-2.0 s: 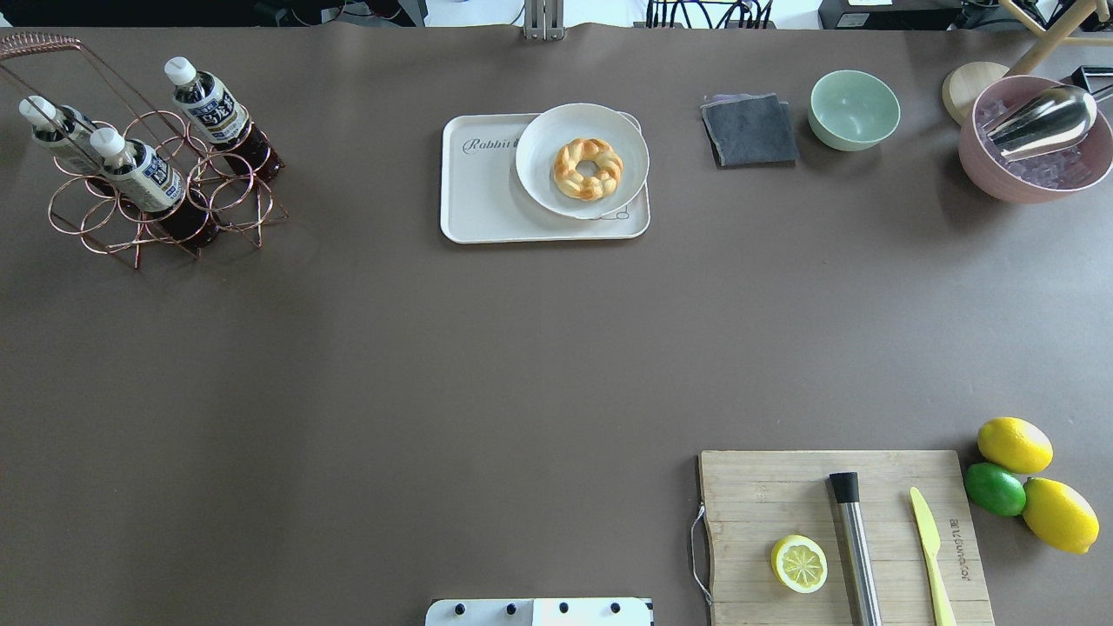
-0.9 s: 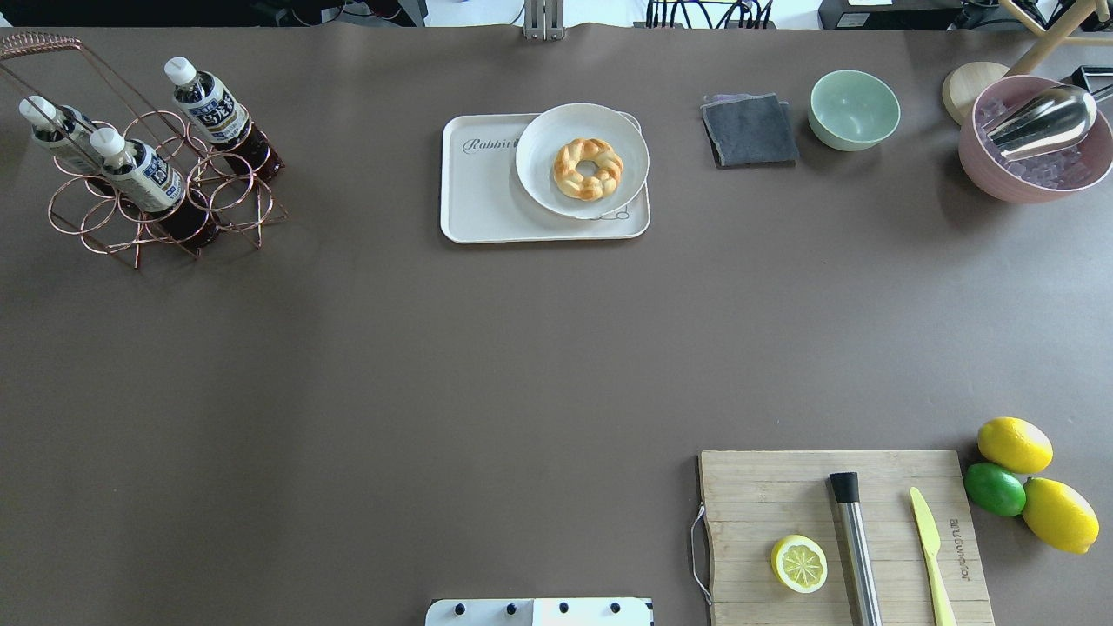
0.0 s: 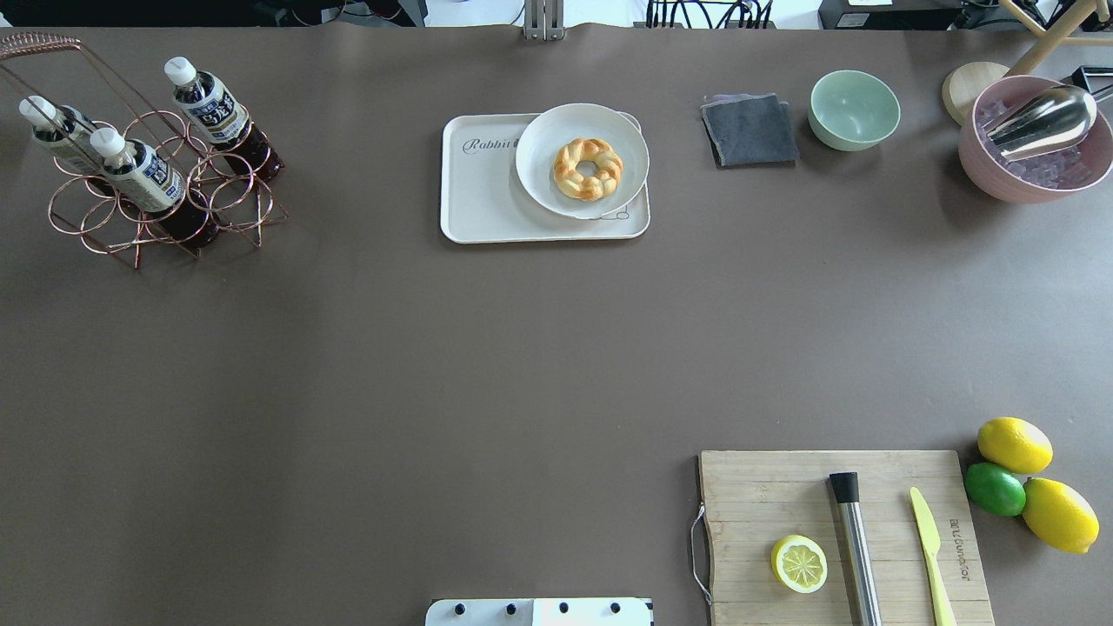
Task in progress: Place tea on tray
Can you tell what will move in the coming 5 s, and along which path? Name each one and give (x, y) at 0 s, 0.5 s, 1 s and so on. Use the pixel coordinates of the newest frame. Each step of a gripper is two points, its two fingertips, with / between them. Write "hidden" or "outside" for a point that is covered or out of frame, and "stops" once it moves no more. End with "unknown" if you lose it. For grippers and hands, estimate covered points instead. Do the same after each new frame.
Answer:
tea bottle with white cap: (158, 191) (158, 191) (158, 191) (158, 191) (158, 191) (158, 191) (158, 191) (158, 191) (157, 190) (152, 184) (127, 162)
robot's left gripper: outside outside outside outside outside/(3, 174) (20, 146)/(96, 148) (84, 140)/(156, 140) (101, 141)/(160, 142) (90, 145)/(143, 146) (103, 139)/(129, 138) (58, 94)/(85, 93)

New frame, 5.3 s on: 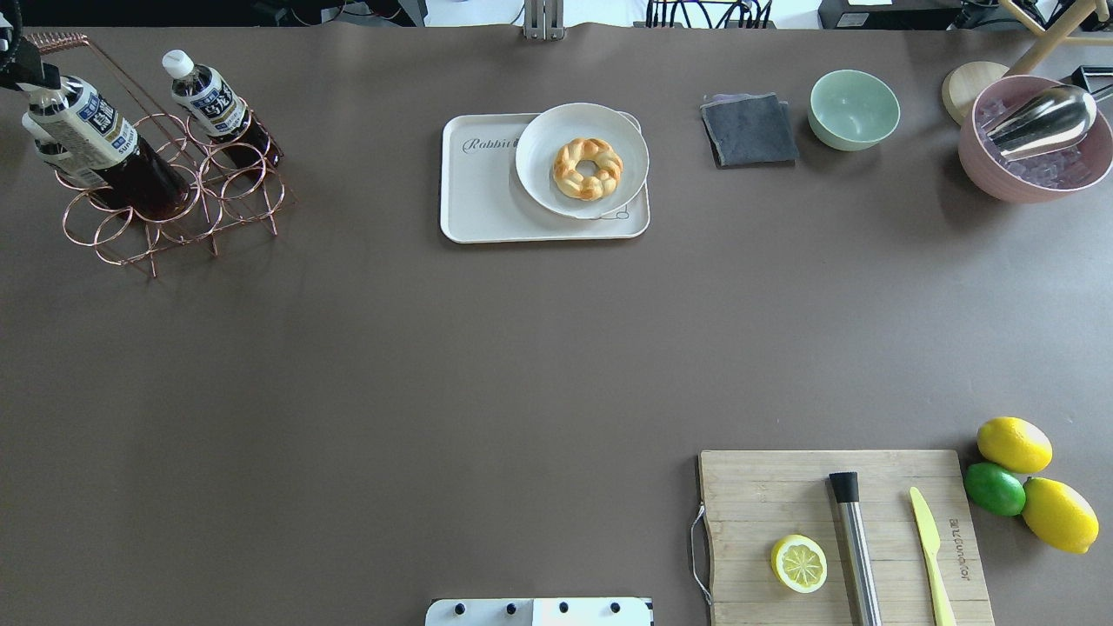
tea bottle with white cap: (111, 148) (174, 176) (368, 245) (482, 308) (556, 357) stops
robot's left gripper: (32, 79)/(61, 78) (101, 100)/(133, 103) (311, 160)/(344, 164) (501, 260)/(530, 267) (549, 306)/(576, 314) (544, 314)/(582, 326) (521, 299)/(598, 323) (472, 239)/(551, 258) (352, 184)/(429, 203) (266, 192)/(334, 211) (244, 201)/(311, 219)
robot's right gripper: outside outside outside (1107, 228)/outside (1078, 230)/outside (1069, 224)/outside (1002, 197)/(1060, 191) (837, 173)/(903, 184) (626, 205)/(699, 234) (526, 272)/(604, 300) (526, 325)/(596, 343)

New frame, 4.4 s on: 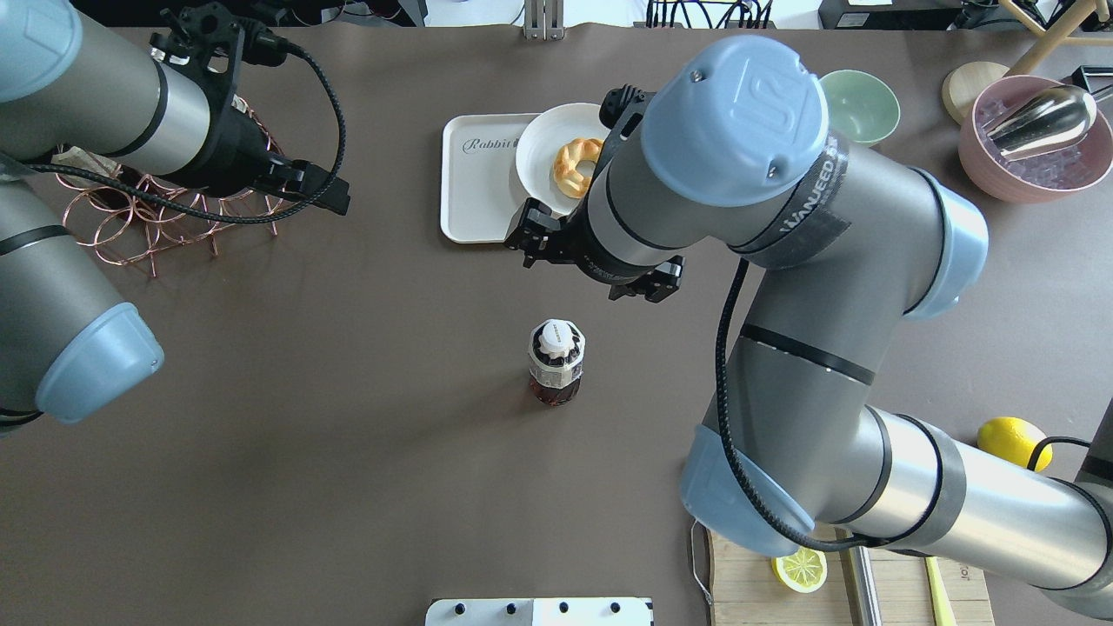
tea bottle with white cap: (556, 365) (556, 365) (556, 365) (555, 334) hidden hidden hidden hidden hidden hidden hidden
robot's left gripper: (279, 186)/(349, 206) (246, 200)/(312, 219) (240, 202)/(308, 220) (235, 206)/(303, 223) (233, 207)/(301, 224) (188, 224)/(257, 241) (165, 216)/(235, 232) (147, 220)/(218, 234) (136, 224)/(208, 239) (134, 227)/(206, 241) (120, 218)/(192, 231)
robot's right gripper: (534, 259)/(612, 287) (525, 317)/(597, 337) (531, 338)/(585, 351) (543, 310)/(571, 317) (531, 200)/(560, 208) (491, 90)/(517, 99) (472, 64)/(496, 74) (454, 71)/(478, 80) (446, 90)/(470, 100) (444, 95)/(478, 107) (475, 71)/(528, 86)

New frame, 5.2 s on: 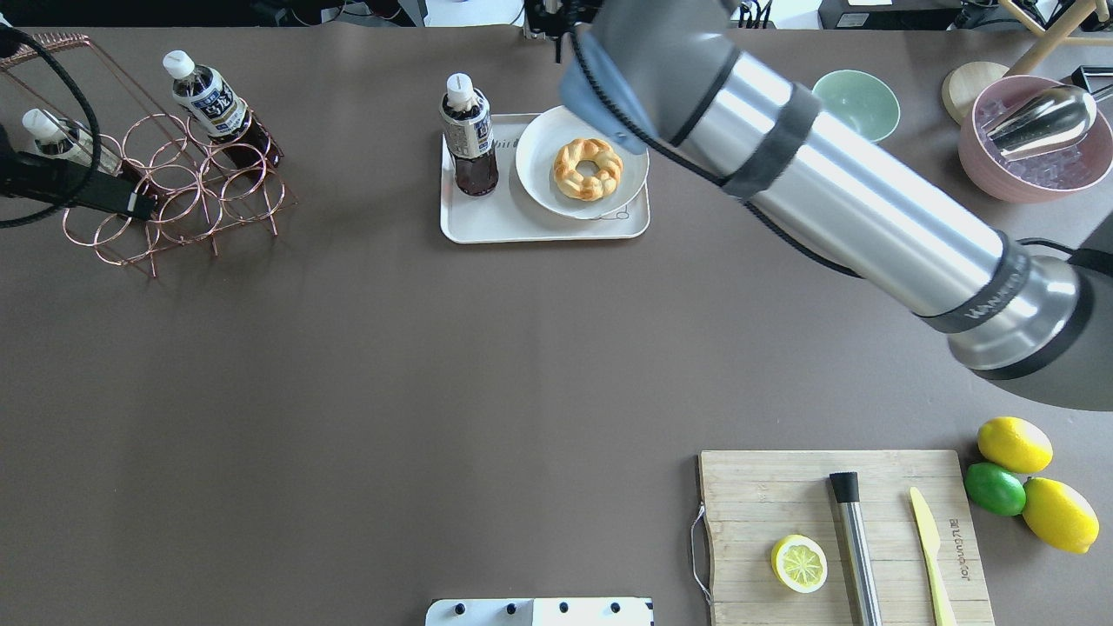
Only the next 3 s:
robot's left gripper: (87, 200)/(159, 213) outside outside outside outside outside outside
robot's right gripper: (550, 62)/(606, 74) (836, 64)/(909, 58) outside outside outside outside outside

